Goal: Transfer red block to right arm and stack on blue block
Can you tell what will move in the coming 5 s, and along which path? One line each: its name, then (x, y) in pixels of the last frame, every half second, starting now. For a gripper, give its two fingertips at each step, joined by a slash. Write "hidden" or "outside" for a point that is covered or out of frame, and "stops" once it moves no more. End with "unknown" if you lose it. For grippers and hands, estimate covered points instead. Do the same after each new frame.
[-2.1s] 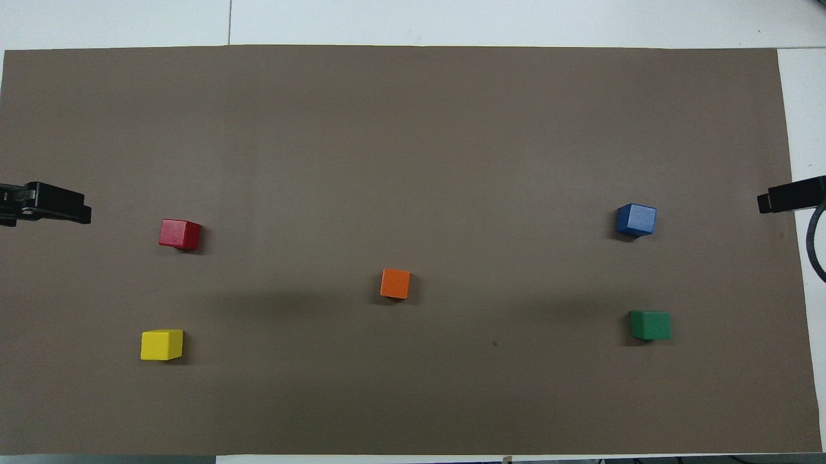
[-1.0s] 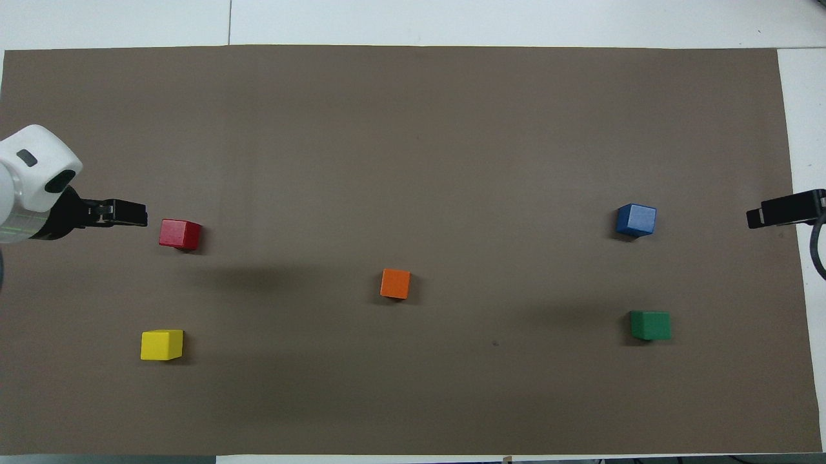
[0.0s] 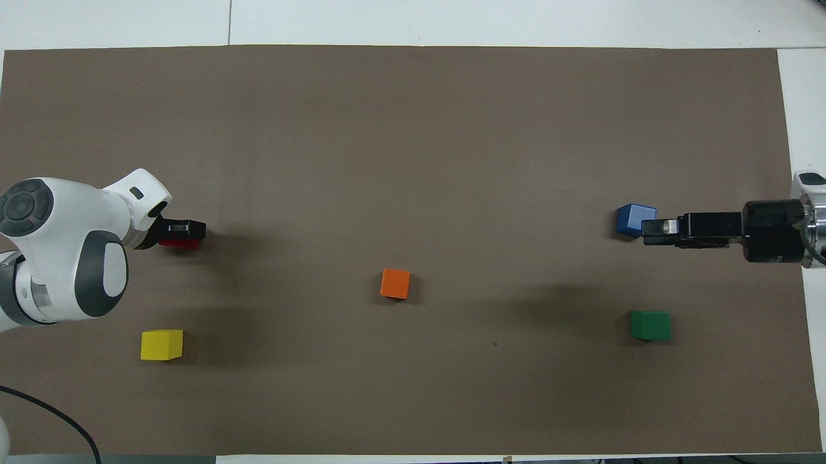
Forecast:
red block: (181, 235) (171, 216) (241, 227) (361, 270) (377, 269) (381, 273) (397, 280) (411, 289) (414, 294) stops
robot's left gripper: (198, 230)/(158, 231) (184, 202)/(156, 214) (257, 199)/(231, 230) (366, 251)/(354, 292) (373, 248)/(369, 289) (381, 254)/(380, 294) (399, 263)/(400, 304) (411, 269)/(412, 309) (408, 273)/(409, 313) (404, 272)/(406, 312) (401, 271)/(404, 312)
robot's right gripper: (642, 236)/(639, 229) (556, 247)/(576, 239) (489, 274)/(537, 266) (469, 296)/(532, 286) (428, 312)/(488, 301) (411, 296)/(468, 287) (394, 289)/(450, 281) (384, 278)/(438, 275) (375, 282)/(424, 277) (383, 280)/(419, 276) (380, 279)/(416, 274)

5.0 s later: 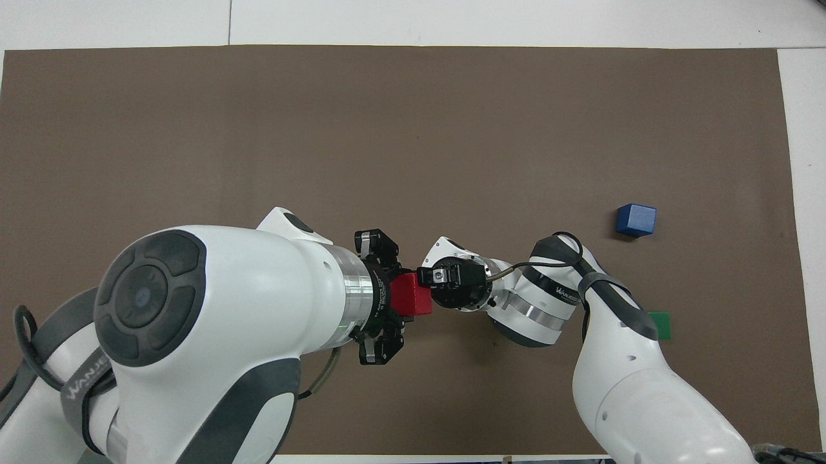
red block: (410, 295) (405, 281) (410, 264) (437, 252) (472, 239) (521, 231) (579, 224) (618, 213) (644, 213) (653, 215) (649, 209)
robot's left gripper: (401, 271)/(404, 312) (367, 233)/(372, 308) (231, 175)/(227, 251) (128, 173)/(97, 236) (92, 189)/(29, 223) (92, 181)/(22, 204) (97, 186)/(27, 206) (97, 191)/(33, 209) (99, 212)/(33, 229) stops
robot's right gripper: (380, 279)/(415, 274) (367, 277)/(400, 270) (393, 252)/(419, 244) (430, 238)/(447, 228) (467, 224)/(467, 213) (520, 226)/(504, 219) (588, 211)/(562, 212) (624, 190)/(596, 195) (660, 200)/(631, 204) (666, 202)/(636, 201) (664, 195)/(634, 193)

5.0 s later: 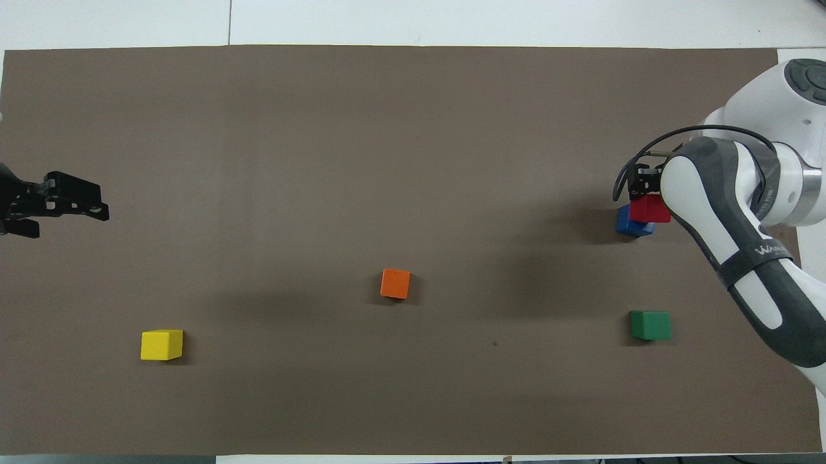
robot's right gripper: (664, 195)/(634, 193) (663, 197)/(634, 194) (662, 199)/(633, 197) (662, 202)/(633, 199) (662, 202)/(634, 199) (667, 201)/(637, 198) (673, 201)/(633, 196) (679, 199)/(631, 193) (702, 177)/(650, 172) (773, 162)/(708, 163) (807, 178)/(737, 179)

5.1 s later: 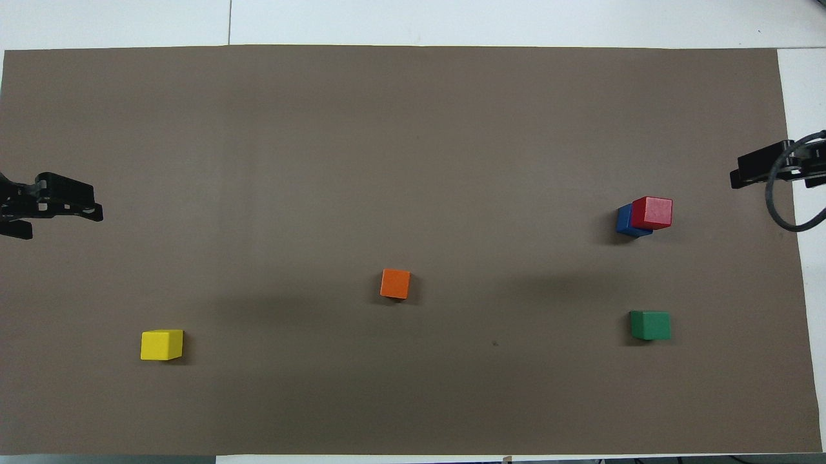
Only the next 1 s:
robot's right gripper: (809, 178)/(739, 179) outside/(763, 199) (825, 215)/(752, 219)

